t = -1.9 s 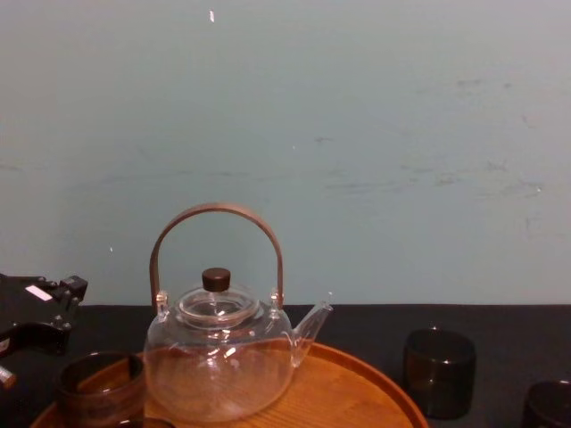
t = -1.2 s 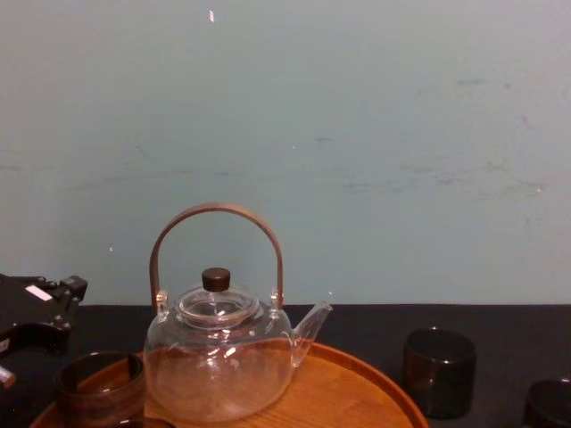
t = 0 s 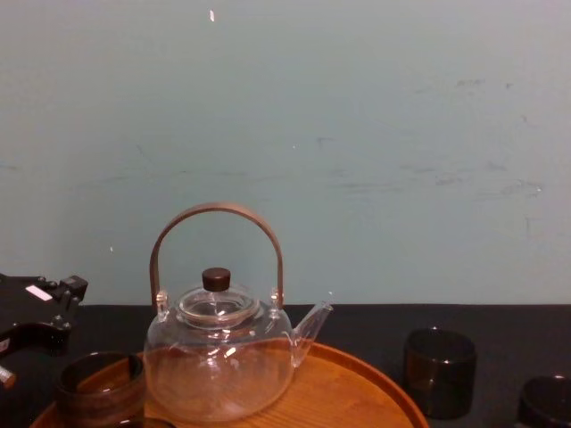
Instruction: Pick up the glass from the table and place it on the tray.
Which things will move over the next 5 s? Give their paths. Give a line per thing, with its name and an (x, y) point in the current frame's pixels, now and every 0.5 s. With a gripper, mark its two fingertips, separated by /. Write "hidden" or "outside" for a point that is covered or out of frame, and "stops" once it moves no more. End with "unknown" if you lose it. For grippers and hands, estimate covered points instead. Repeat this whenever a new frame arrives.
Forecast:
dark tinted glass: (552, 412) (552, 395) (498, 399) (405, 410) (317, 417) (266, 423) (260, 425) stops
right gripper: outside (518, 410)/(569, 371) (449, 423)/(507, 376) (362, 426)/(416, 392) (280, 426)/(332, 406) (231, 426)/(281, 419) (223, 426)/(272, 426) (223, 426)/(275, 426) (221, 426)/(276, 426) (221, 426)/(283, 417) (223, 426)/(290, 402)

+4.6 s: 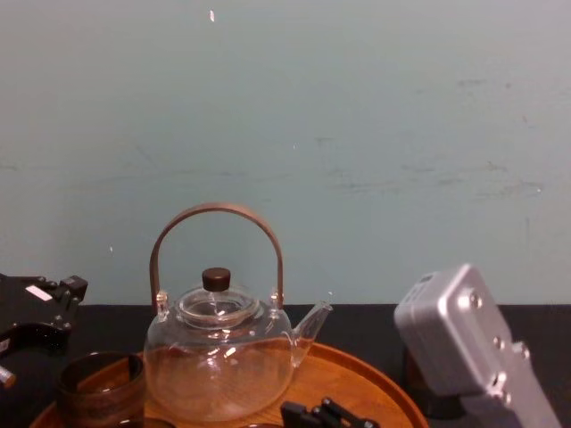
right gripper: (221, 426)/(285, 413) (224, 426)/(291, 399) (270, 426)/(341, 371) (387, 395)/(455, 344) (432, 382)/(500, 342) (459, 375)/(528, 345) (461, 373)/(529, 344) (448, 370)/(512, 342) (434, 366)/(496, 338) (422, 360)/(480, 332) (414, 359)/(470, 333)

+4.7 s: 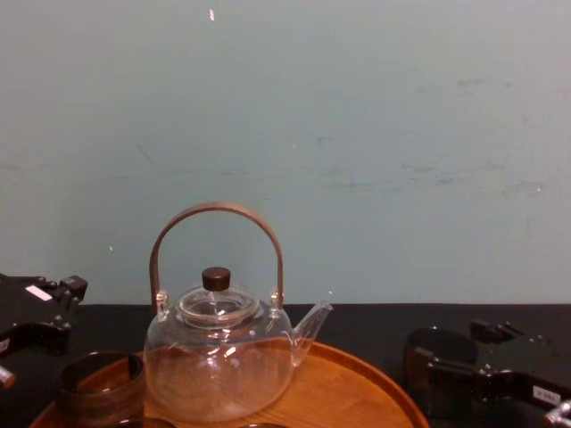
dark tinted glass: (440, 373) (440, 373) (440, 373) (440, 373) (440, 373) (440, 373) (441, 365) (445, 354) (425, 346) (396, 353) (361, 369)
right gripper: (417, 358)/(474, 330) (413, 361)/(467, 334) (411, 363)/(465, 337) (410, 366)/(463, 340) (411, 369)/(462, 344) (412, 372)/(460, 349) (415, 366)/(463, 342) (418, 356)/(468, 332) (399, 349)/(449, 323) (369, 356)/(418, 326) (334, 373)/(383, 340)

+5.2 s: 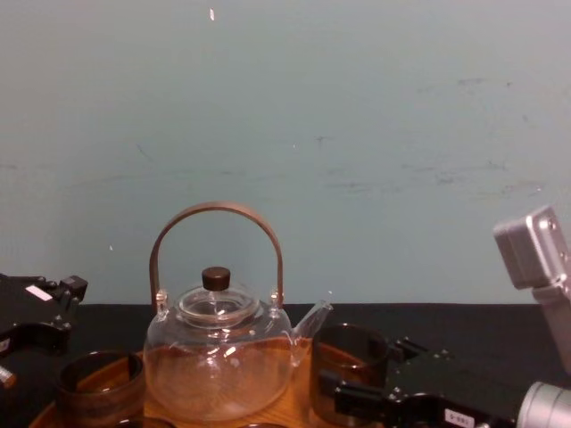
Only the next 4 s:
dark tinted glass: (349, 375) (344, 387) (342, 390) stops
right gripper: (321, 381)/(370, 347) (316, 396)/(364, 358) (314, 395)/(366, 357) (323, 386)/(377, 348) (340, 371)/(395, 334) (357, 356)/(412, 320) (404, 353)/(461, 318) (470, 356)/(530, 324) (510, 358)/(569, 328)

